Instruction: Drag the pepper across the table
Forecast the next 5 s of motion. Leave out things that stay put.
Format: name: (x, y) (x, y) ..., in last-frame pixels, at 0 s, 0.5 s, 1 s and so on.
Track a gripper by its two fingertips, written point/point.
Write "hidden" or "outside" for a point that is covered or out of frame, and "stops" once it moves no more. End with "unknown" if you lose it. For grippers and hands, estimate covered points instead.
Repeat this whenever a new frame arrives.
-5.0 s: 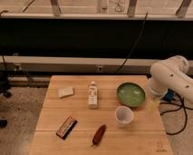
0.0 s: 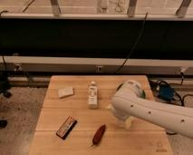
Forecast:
robot's right gripper: (124, 128)/(105, 112) (122, 129)/(102, 115) (120, 131)/(100, 118) (118, 132)/(98, 120) (117, 133)/(97, 121) (117, 134)/(97, 123) (118, 134)/(98, 123) (118, 135)/(98, 123) (117, 135)/(98, 124) (117, 136)/(98, 124) (116, 137)/(97, 125)

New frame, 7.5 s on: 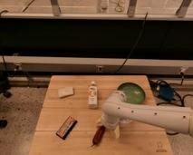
dark red pepper: (99, 136) (99, 136) (98, 137) (97, 137) (96, 138) (95, 138) (96, 137) (97, 136) (98, 135) (99, 134) (100, 133)
robot's right gripper: (115, 139)/(97, 126) (111, 137)/(98, 128) (104, 134)/(102, 133) (101, 133)/(100, 132) (99, 131)/(98, 131) (96, 130)/(95, 130) (99, 129)/(98, 129) (100, 128)/(99, 128) (102, 128)/(101, 127) (102, 127)/(101, 126) (102, 126)/(101, 125)

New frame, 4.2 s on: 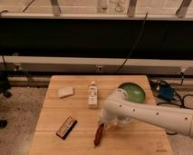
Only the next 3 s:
dark red pepper: (99, 135) (99, 134) (100, 132) (100, 131) (100, 130) (99, 128) (98, 125)
robot's right gripper: (102, 127)/(100, 127) (102, 126)/(101, 126) (103, 125)/(101, 125) (103, 124)/(102, 124) (103, 123)/(101, 123) (101, 121)/(100, 120) (100, 117)/(99, 116)

